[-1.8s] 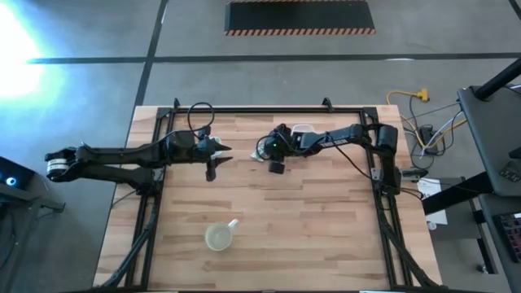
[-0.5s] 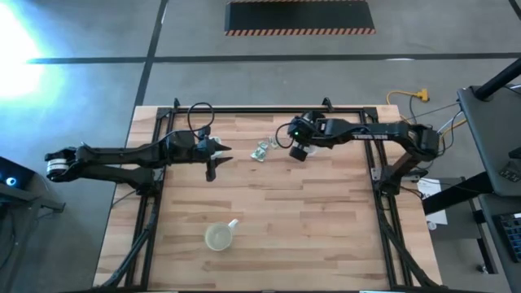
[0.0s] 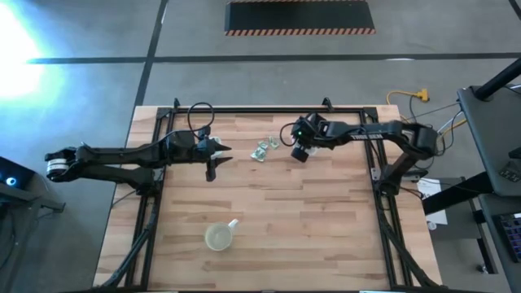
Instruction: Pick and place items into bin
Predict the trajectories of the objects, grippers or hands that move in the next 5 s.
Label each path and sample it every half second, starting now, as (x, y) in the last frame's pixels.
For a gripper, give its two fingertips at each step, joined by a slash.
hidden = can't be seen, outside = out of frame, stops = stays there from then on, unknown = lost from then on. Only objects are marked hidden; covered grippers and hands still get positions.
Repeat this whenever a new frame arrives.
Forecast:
robot's left gripper: (231, 149)/(232, 156) (231, 149)/(232, 156) (231, 149)/(232, 156) (237, 156)/(238, 163) (253, 156)/(255, 162) (259, 148)/(261, 154) (252, 149)/(255, 155) (254, 151)/(256, 156) (256, 156)/(258, 161) (256, 157)/(257, 159) (252, 157)/(252, 157)
robot's right gripper: (301, 138)/(301, 138) (300, 139)/(300, 139) (300, 137)/(303, 132) (295, 145)/(297, 141) (292, 159)/(293, 156) stops

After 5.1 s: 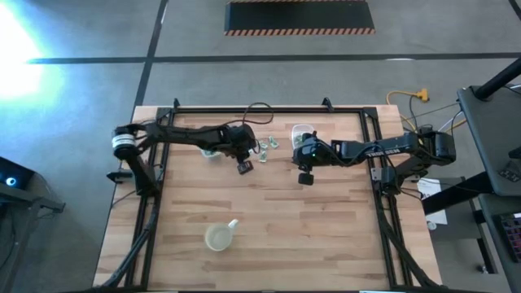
robot's left gripper: (250, 155)/(250, 155) (221, 144)/(221, 144) (213, 148)/(213, 148) (212, 147)/(213, 150) (216, 139)/(220, 145) (252, 147)/(253, 153) (261, 153)/(263, 158) stops

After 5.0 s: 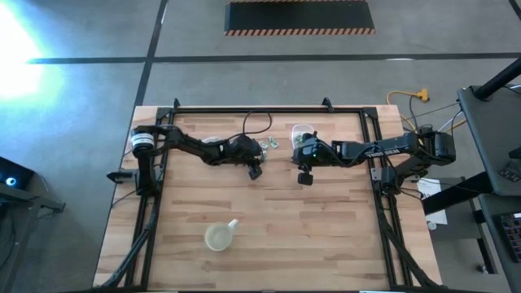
green wrapped candy: (263, 156) (265, 155) (264, 155) (262, 154) (256, 149) hidden hidden hidden hidden (214, 146) (214, 146)
robot's left gripper: (262, 155)/(265, 160) (264, 158)/(266, 163) (264, 160)/(266, 162) (265, 162)/(265, 162) (254, 150)/(254, 150) (221, 141)/(221, 142) (208, 146)/(209, 146) (208, 145)/(209, 148) (207, 135)/(211, 141) (214, 139)/(218, 146) (216, 145)/(219, 152)
robot's right gripper: (291, 161)/(292, 159) (291, 161)/(292, 159) (292, 162)/(292, 159) (292, 162)/(292, 159) (292, 162)/(292, 159) (292, 162)/(292, 159) (292, 162)/(292, 159) (292, 162)/(292, 159) (291, 161)/(292, 159) (289, 161)/(289, 158) (280, 152)/(280, 150)

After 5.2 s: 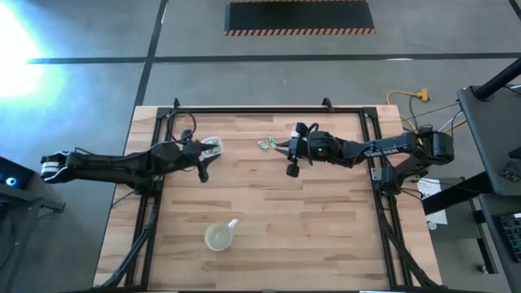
robot's right gripper: (277, 149)/(277, 146) (262, 146)/(263, 143) (261, 149)/(263, 141) (264, 149)/(267, 142) (266, 148)/(268, 144) (267, 147)/(267, 147) (273, 143)/(273, 143) (303, 138)/(303, 138) (306, 137)/(306, 137) (306, 137)/(308, 135) (297, 137)/(300, 133)

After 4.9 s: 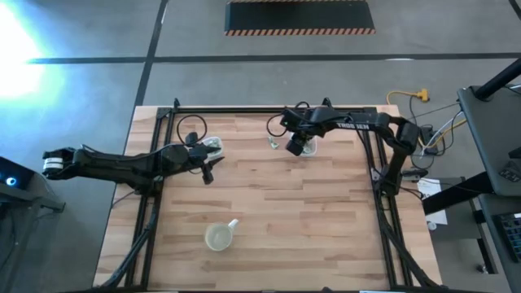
robot's right gripper: (301, 138)/(304, 133) (276, 143)/(277, 139) (275, 151)/(277, 146) (275, 152)/(278, 143) (274, 148)/(277, 139) (273, 148)/(278, 140) (274, 148)/(277, 142) (275, 145)/(276, 145) (283, 138)/(283, 138) (304, 136)/(304, 136) (305, 141)/(307, 138)

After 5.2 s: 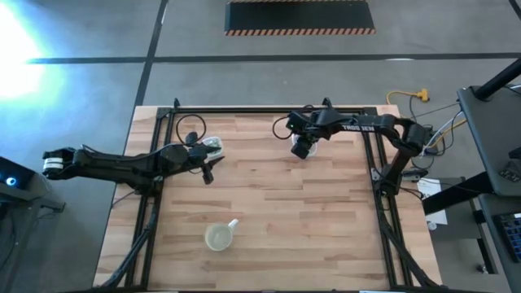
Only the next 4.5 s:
robot's left gripper: (221, 149)/(224, 156) (222, 147)/(225, 154) (224, 146)/(226, 153) (226, 150)/(228, 157) (226, 152)/(228, 159) (226, 152)/(228, 160) (226, 152)/(228, 160) (226, 152)/(228, 160) (226, 153)/(228, 160) (227, 160)/(228, 167)
robot's right gripper: (305, 141)/(308, 136) (297, 140)/(300, 134) (292, 151)/(294, 144) (299, 169)/(299, 161) (309, 167)/(309, 159) (323, 166)/(323, 158) (328, 165)/(328, 158) (330, 167)/(331, 161) (335, 169)/(335, 162) (334, 172)/(333, 165)

